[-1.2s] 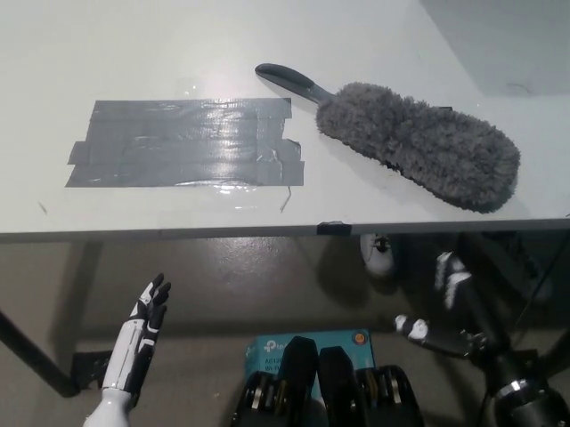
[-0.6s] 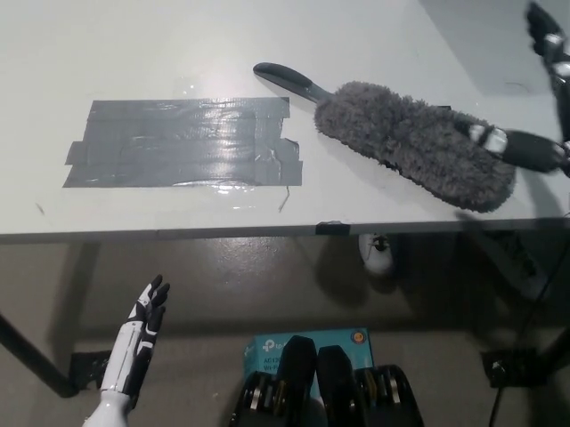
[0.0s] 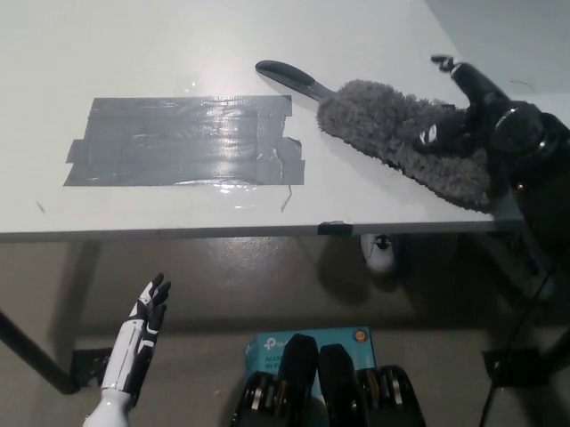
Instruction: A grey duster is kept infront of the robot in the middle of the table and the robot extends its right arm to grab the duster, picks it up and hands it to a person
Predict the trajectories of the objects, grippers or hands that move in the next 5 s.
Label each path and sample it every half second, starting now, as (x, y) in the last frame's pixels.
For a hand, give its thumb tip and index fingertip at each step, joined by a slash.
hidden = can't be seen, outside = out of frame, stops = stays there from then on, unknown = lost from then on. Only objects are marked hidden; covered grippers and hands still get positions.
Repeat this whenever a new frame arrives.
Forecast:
grey fluffy duster: (403, 139) (404, 139) (406, 133) (412, 124) (416, 125) (403, 132) (385, 145) (379, 166) (384, 188) (387, 178) (378, 168)
left robot hand: (163, 306)/(168, 283) (165, 302)/(172, 279) (168, 302)/(173, 278) (172, 306)/(174, 278) (174, 306)/(175, 279) (173, 305)/(175, 280) (172, 306)/(175, 281) (173, 307)/(175, 282) (176, 307)/(175, 283) stops
right robot hand: (415, 144)/(433, 59) (410, 168)/(429, 99) (411, 167)/(432, 108) (424, 152)/(438, 104) (421, 146)/(438, 103) (405, 150)/(428, 120) (387, 168)/(413, 149) (378, 190)/(401, 181) (383, 208)/(396, 200) (389, 196)/(395, 185) (383, 184)/(382, 172)

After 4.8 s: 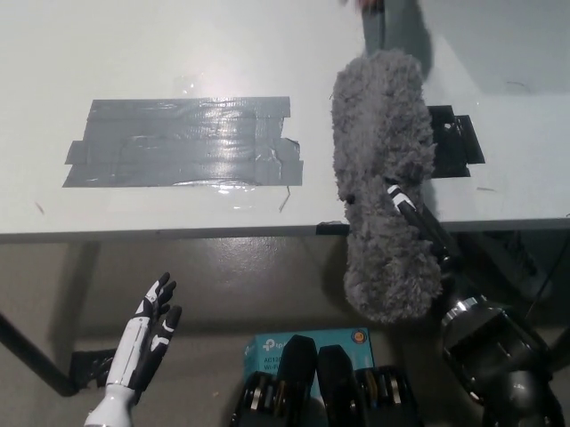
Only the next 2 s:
grey fluffy duster: (385, 168) (368, 159) (351, 136) hidden hidden
right robot hand: (389, 186)/(391, 173) (383, 179)/(366, 168) (391, 170)/(337, 160) (380, 210)/(350, 184) (403, 248)/(384, 238)
human hand: (378, 5)/(361, 6) (371, 39)/(341, 51) (355, 21)/(324, 33) outside outside

